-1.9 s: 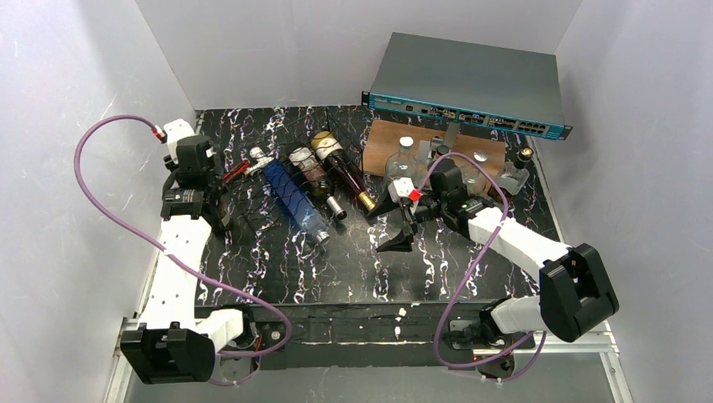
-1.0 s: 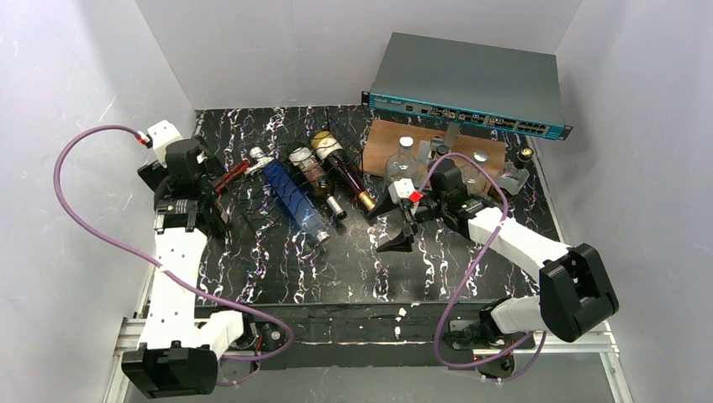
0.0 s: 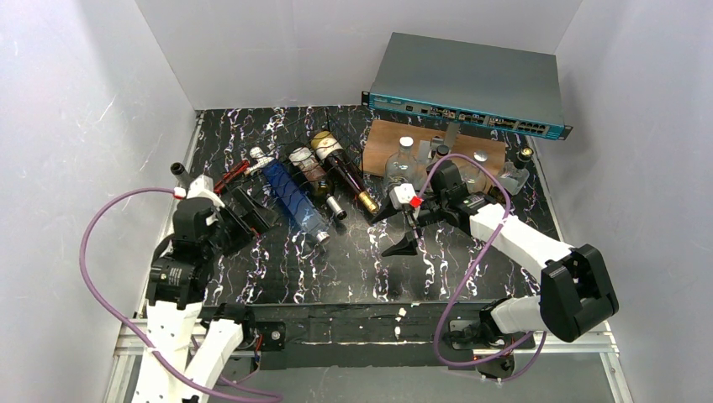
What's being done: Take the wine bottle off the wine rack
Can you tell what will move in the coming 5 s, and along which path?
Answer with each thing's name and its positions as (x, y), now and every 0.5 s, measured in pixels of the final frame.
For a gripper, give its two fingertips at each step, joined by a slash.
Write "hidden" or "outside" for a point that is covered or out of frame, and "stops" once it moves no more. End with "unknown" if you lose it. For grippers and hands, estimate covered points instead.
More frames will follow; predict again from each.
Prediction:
robot's left gripper: (247, 227)/(274, 212) (284, 240)/(314, 225) (295, 230)/(322, 210) (298, 222)/(325, 205) (297, 223)/(324, 209) (299, 225)/(321, 212) (298, 221)/(318, 208) (300, 219)/(316, 207) (302, 218)/(316, 208) (298, 225)/(313, 216) (294, 238)/(310, 230)
robot's right gripper: (381, 254)/(372, 222) (396, 252)/(387, 220) (408, 256)/(400, 223) (409, 256)/(401, 225) stops

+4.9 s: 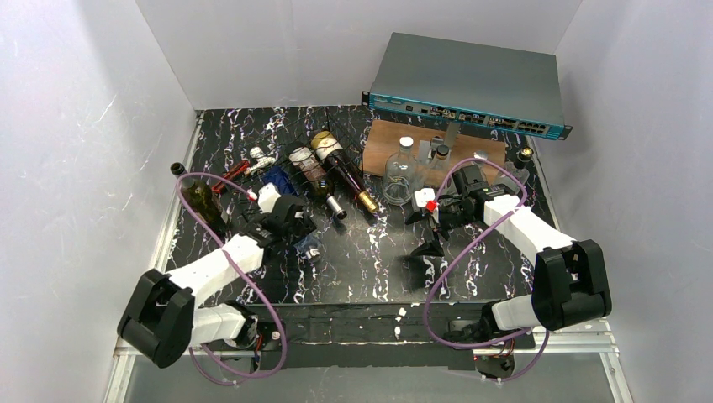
blue square glass bottle: (293, 213) (292, 224) (294, 234) (295, 241) (294, 246) (298, 252) (307, 261) (322, 268) (341, 266) (357, 265) (364, 264)
robot's left gripper: (295, 231)/(311, 222) (294, 244)/(311, 237) (293, 254)/(311, 249) (296, 262)/(314, 258) (292, 269)/(310, 266) (296, 276)/(313, 273) (304, 284)/(322, 282) (318, 290)/(336, 288) (341, 283)/(359, 279) (354, 281)/(373, 276) (355, 283)/(374, 278)
robot's right gripper: (411, 254)/(406, 224) (412, 256)/(407, 226) (412, 255)/(407, 225) (412, 257)/(407, 226) (412, 256)/(407, 225) (412, 256)/(407, 224) (409, 260)/(401, 229) (399, 269)/(388, 237) (383, 260)/(370, 227) (378, 264)/(367, 230) (377, 267)/(367, 234)

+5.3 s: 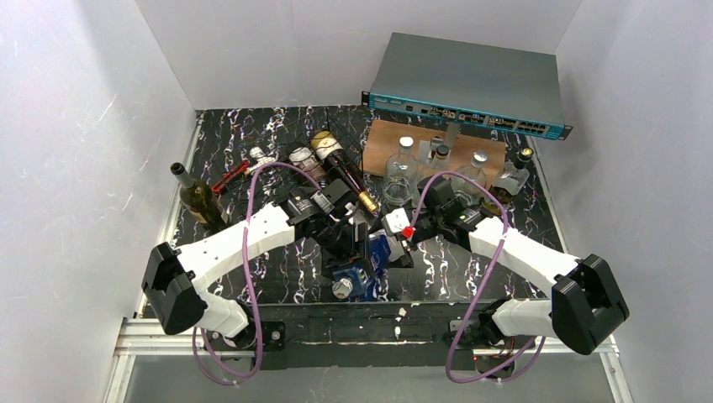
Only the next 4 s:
blue square glass bottle: (364, 264) (369, 259) (371, 256) (371, 257) (372, 255) (375, 250) stops
robot's left gripper: (355, 282)/(374, 278) (360, 275)/(379, 270) (364, 271)/(383, 264) (363, 274)/(380, 267) (360, 266)/(385, 255) (352, 244)/(377, 242) (330, 197)/(350, 225) (314, 218)/(332, 255) (332, 224)/(346, 260)

